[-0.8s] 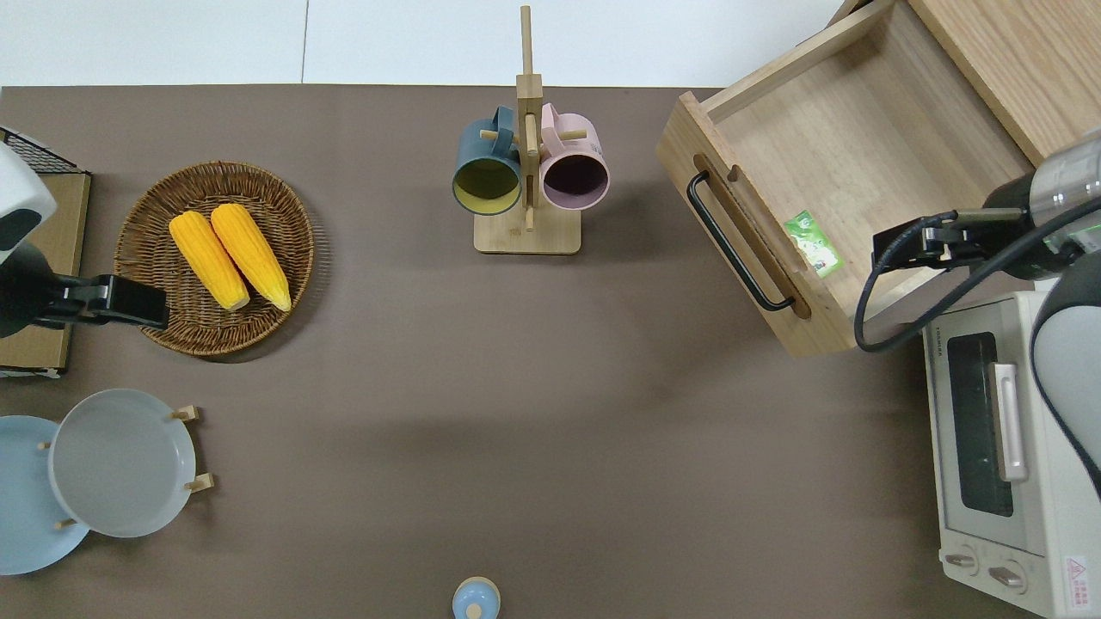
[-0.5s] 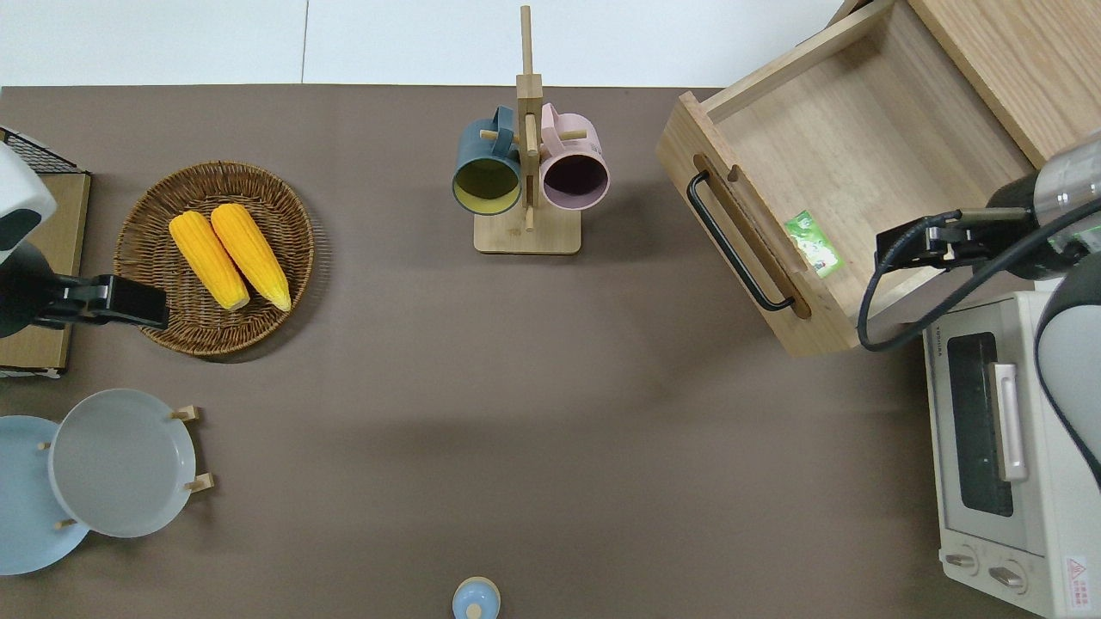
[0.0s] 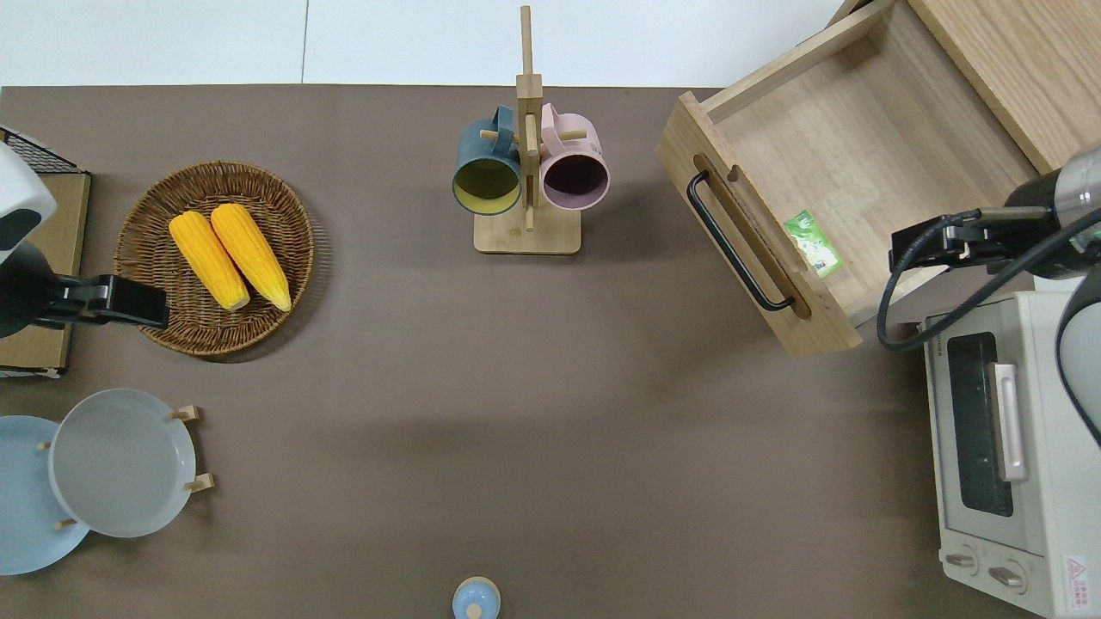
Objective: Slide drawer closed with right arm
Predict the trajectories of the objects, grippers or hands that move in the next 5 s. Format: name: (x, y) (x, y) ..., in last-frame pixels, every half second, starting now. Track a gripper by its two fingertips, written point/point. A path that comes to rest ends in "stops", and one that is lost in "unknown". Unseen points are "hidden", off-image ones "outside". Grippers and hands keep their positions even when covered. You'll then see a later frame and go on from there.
right gripper: (891, 239)/(891, 260) (894, 239)/(894, 260) (910, 241)/(910, 261) (928, 240)/(928, 259) (941, 234)/(941, 254) (827, 262)/(827, 281) (761, 270)/(765, 287) (745, 260)/(753, 274) (744, 247)/(752, 261) (753, 234)/(761, 248) (770, 224)/(778, 237)

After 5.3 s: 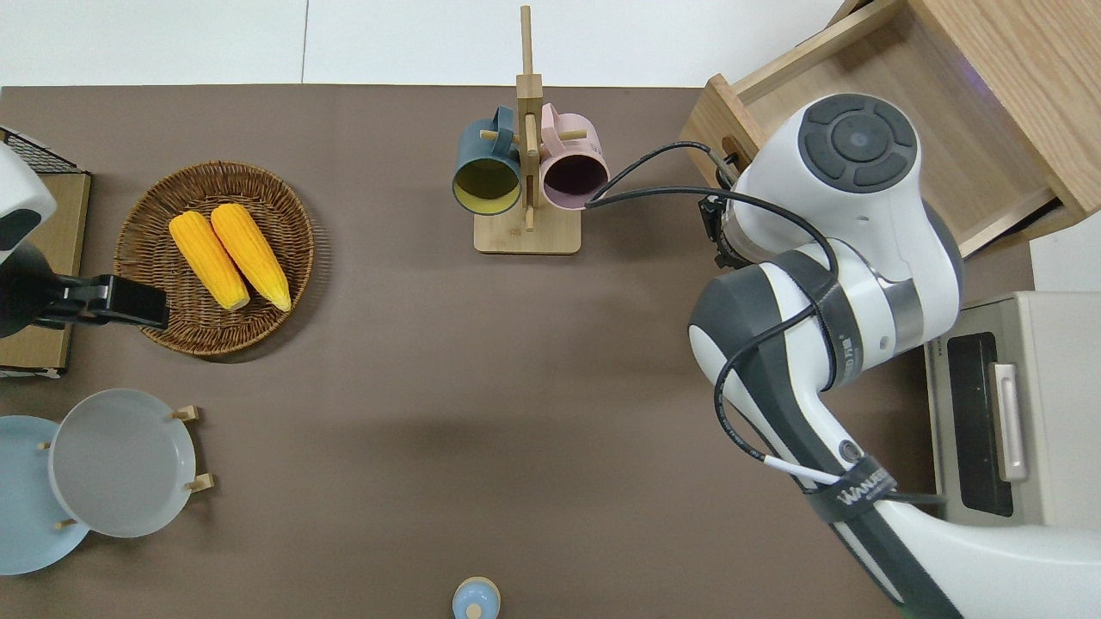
wooden drawer with black handle: (879, 162) (923, 134) (963, 110) (999, 89) (1026, 72) (1034, 67) stops
right gripper: (793, 210)/(802, 224) (839, 182)/(847, 196) (877, 158)/(886, 172) (912, 139)/(920, 153) (942, 122)/(950, 136) (950, 117)/(959, 131) (948, 119)/(957, 132) (896, 146)/(905, 160) (900, 188)/(907, 203) (925, 227)/(929, 244) (948, 255)/(949, 274)

